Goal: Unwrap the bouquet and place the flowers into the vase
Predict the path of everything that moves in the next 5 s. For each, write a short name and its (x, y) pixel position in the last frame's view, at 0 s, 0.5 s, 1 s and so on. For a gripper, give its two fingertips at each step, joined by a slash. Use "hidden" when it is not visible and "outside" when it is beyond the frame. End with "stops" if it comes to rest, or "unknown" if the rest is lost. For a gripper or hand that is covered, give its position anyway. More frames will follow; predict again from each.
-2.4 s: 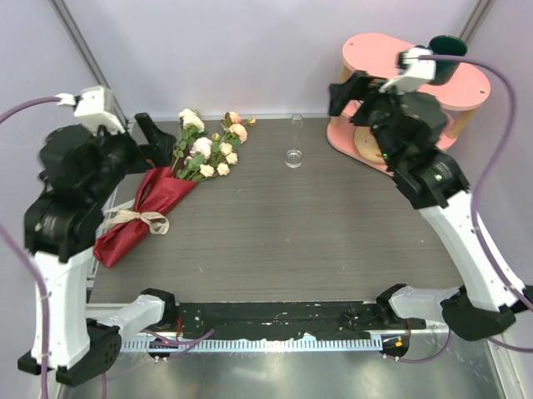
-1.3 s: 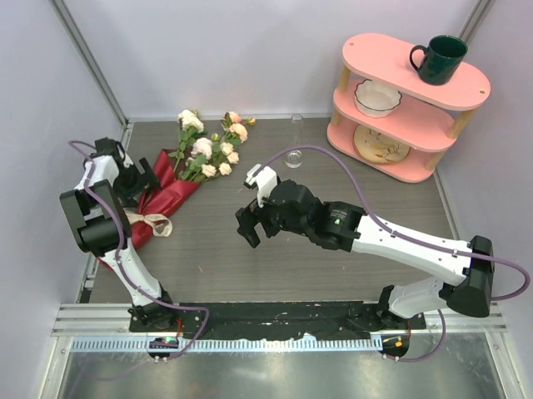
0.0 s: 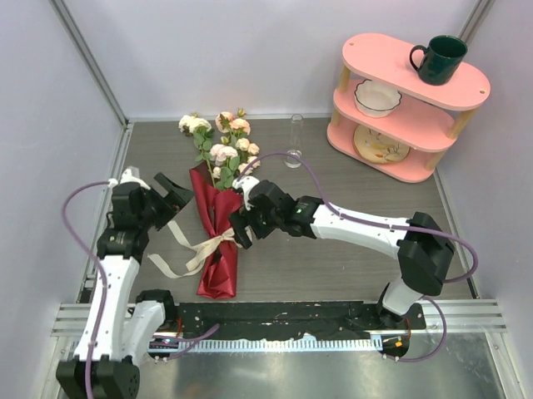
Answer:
cream ribbon: (200, 249) (200, 250) (201, 250) (202, 249) (201, 250) (203, 251) (207, 247) (210, 241) (212, 237) (210, 238) (210, 242)
robot's left gripper: (174, 210)/(192, 193) (177, 244)/(188, 224) (191, 247)/(193, 231) (184, 254)/(185, 234) (120, 253)/(122, 225) (119, 271)/(124, 242) (165, 275)/(173, 246) (183, 275)/(185, 249) (183, 264)/(183, 262) (189, 240)/(191, 234) (233, 204)/(233, 204)
robot's right gripper: (237, 240)/(258, 222) (221, 252)/(222, 250) (223, 249)/(226, 245) (215, 242)/(221, 235) (182, 240)/(189, 226) (190, 244)/(190, 244) (209, 169)/(209, 169) (215, 196)/(215, 196) (213, 188)/(213, 188) (214, 187)/(214, 187) (205, 190)/(205, 190)

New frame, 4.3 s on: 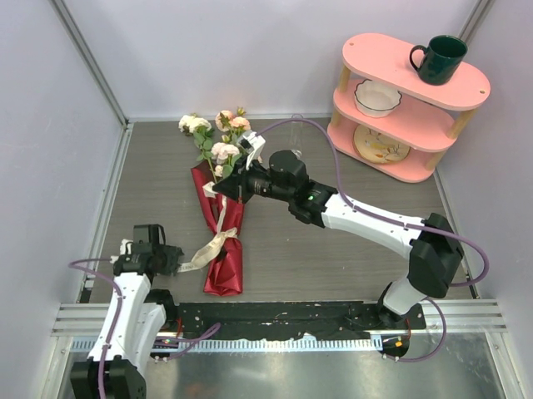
red and maroon wrapping paper: (222, 229) (222, 229) (223, 229) (224, 229) (224, 229) (223, 229) (213, 230) (204, 232) (203, 232) (203, 232) (210, 232)
cream ribbon: (212, 236) (206, 243) (219, 239) (236, 239) (240, 239) (239, 239) (236, 239) (232, 239) (232, 239) (233, 239) (238, 237)
robot's left gripper: (179, 263)/(181, 254) (218, 202)/(218, 201) (227, 213)/(227, 213) (223, 210)/(226, 207) (209, 211)/(217, 206) (207, 218)/(215, 213) (191, 210)/(201, 208) (186, 212)/(193, 208) (203, 228)/(204, 227) (202, 243)/(206, 238) (192, 241)/(196, 237)
robot's right gripper: (214, 187)/(214, 187) (209, 193)/(209, 193) (251, 157)/(251, 157) (310, 185)/(324, 184) (243, 252)/(256, 239) (252, 251)/(252, 251) (182, 235)/(184, 233) (209, 244)/(224, 233) (221, 247)/(231, 236) (238, 251)/(238, 251) (226, 254)/(233, 247)

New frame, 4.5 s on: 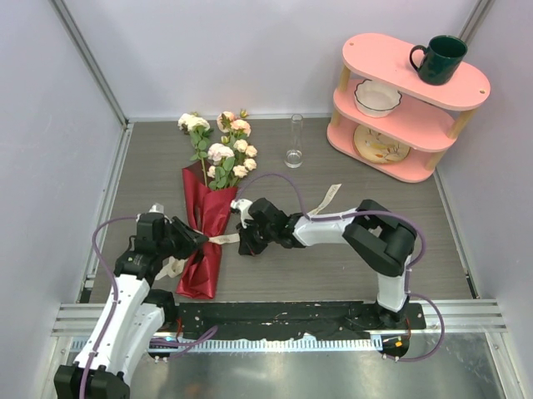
bunch of white and peach roses: (221, 156) (222, 156) (224, 156) (225, 156) (228, 154) (231, 153) stops
red and maroon wrapping paper: (203, 232) (211, 232) (219, 231) (224, 230) (232, 226) (241, 226) (245, 226) stops
cream ribbon: (233, 239) (238, 237) (243, 234) (235, 237) (237, 235) (239, 234) (241, 233) (242, 233) stops
robot's left gripper: (203, 242)/(206, 238) (190, 241)/(194, 237) (209, 253)/(215, 244) (213, 221)/(222, 217) (222, 237)/(230, 237) (236, 234)/(240, 235) (241, 227)/(246, 229) (245, 230)/(249, 231) (243, 229)/(243, 229) (229, 223)/(232, 224) (243, 228)/(252, 231)
robot's right gripper: (241, 252)/(241, 252) (223, 254)/(230, 247) (227, 255)/(237, 248) (233, 255)/(248, 247) (242, 252)/(242, 252) (257, 247)/(258, 247) (261, 248)/(261, 248) (262, 249)/(263, 249) stops

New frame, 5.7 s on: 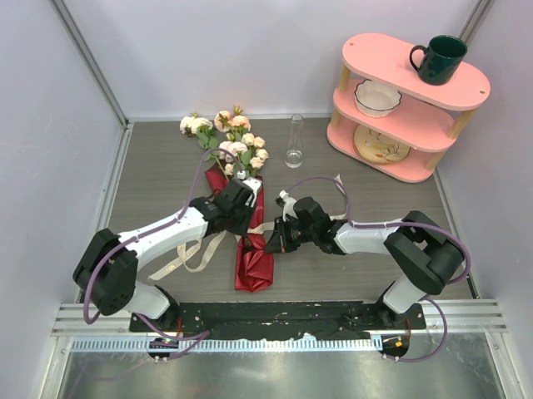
cream ribbon: (246, 233) (246, 233) (247, 231) (250, 230) (254, 228) (258, 227) (261, 225) (265, 222) (253, 217) (235, 211) (267, 196)
robot's left gripper: (241, 226)/(247, 228) (242, 229)/(243, 230) (219, 217)/(219, 217) (222, 226)/(225, 226) (233, 243)/(233, 243) (234, 249)/(234, 249) (233, 248)/(233, 248) (232, 250)/(232, 250) (231, 250)/(231, 250) (227, 253)/(227, 253) (226, 251)/(226, 251)
robot's right gripper: (265, 250)/(265, 250) (265, 250)/(265, 250) (265, 250)/(266, 250) (254, 239)/(266, 234) (235, 233)/(243, 231) (235, 233)/(246, 234) (232, 230)/(239, 231) (231, 225)/(234, 225) (223, 218)/(223, 218) (200, 176)/(200, 176) (250, 90)/(250, 90)

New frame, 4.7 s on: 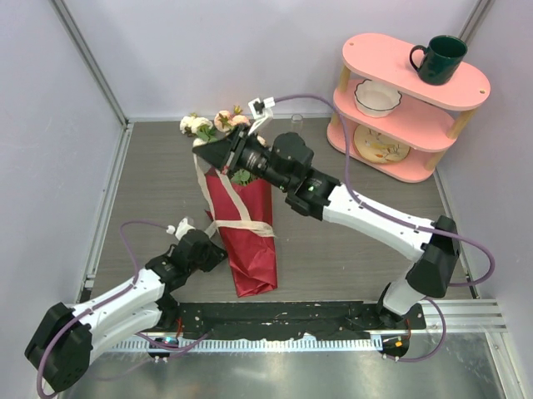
red and maroon wrapping paper: (247, 229) (249, 229) (263, 230) (275, 231) (276, 231) (276, 231) (276, 231) (276, 231) (266, 233) (247, 239) (241, 241)
cream ribbon: (227, 206) (306, 187) (344, 208) (386, 204) (411, 188) (398, 214) (400, 214) (412, 213) stops
robot's left gripper: (226, 252)/(226, 252) (226, 251)/(226, 251) (225, 251)/(225, 251) (216, 232)/(228, 226) (217, 225)/(233, 221) (224, 230)/(240, 228) (227, 233)/(244, 232) (227, 231)/(244, 229) (212, 217)/(228, 218) (176, 204)/(191, 205) (211, 224)/(232, 217)
robot's right gripper: (195, 148)/(195, 148) (410, 64)/(410, 64) (466, 138)/(466, 138) (524, 49)/(524, 49) outside (441, 159)/(441, 159) (375, 182)/(398, 201) (296, 224)/(314, 228) (241, 225)/(245, 224) (220, 242)/(236, 232) (261, 236)/(278, 233)

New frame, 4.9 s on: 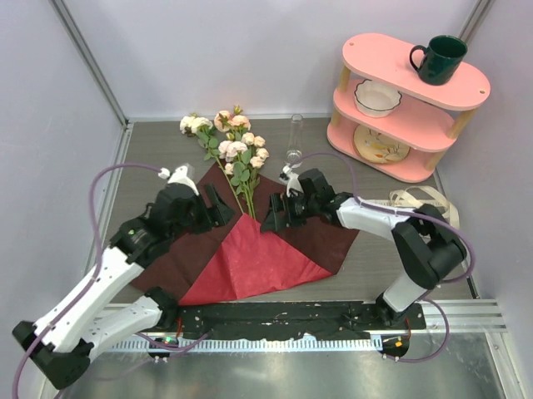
red and maroon wrapping paper: (241, 241) (241, 241) (239, 244) (238, 244) (239, 246) (240, 248) (239, 248) (239, 248) (238, 248) (238, 254) (237, 258)
robot's left gripper: (211, 217)/(232, 211) (210, 226)/(229, 217) (222, 231)/(240, 225) (243, 247)/(256, 242) (240, 257)/(252, 251) (237, 256)/(248, 248) (240, 236)/(249, 228) (240, 218)/(247, 210) (234, 229)/(243, 220) (233, 237)/(243, 228) (235, 243)/(245, 232)
robot's right gripper: (261, 230)/(279, 226) (257, 264)/(266, 254) (272, 292)/(278, 280) (272, 286)/(281, 275) (282, 300)/(288, 292) (284, 298)/(290, 296) (286, 283)/(286, 283) (270, 257)/(270, 257) (272, 290)/(278, 280) (279, 262)/(295, 258) (325, 237)/(346, 251)

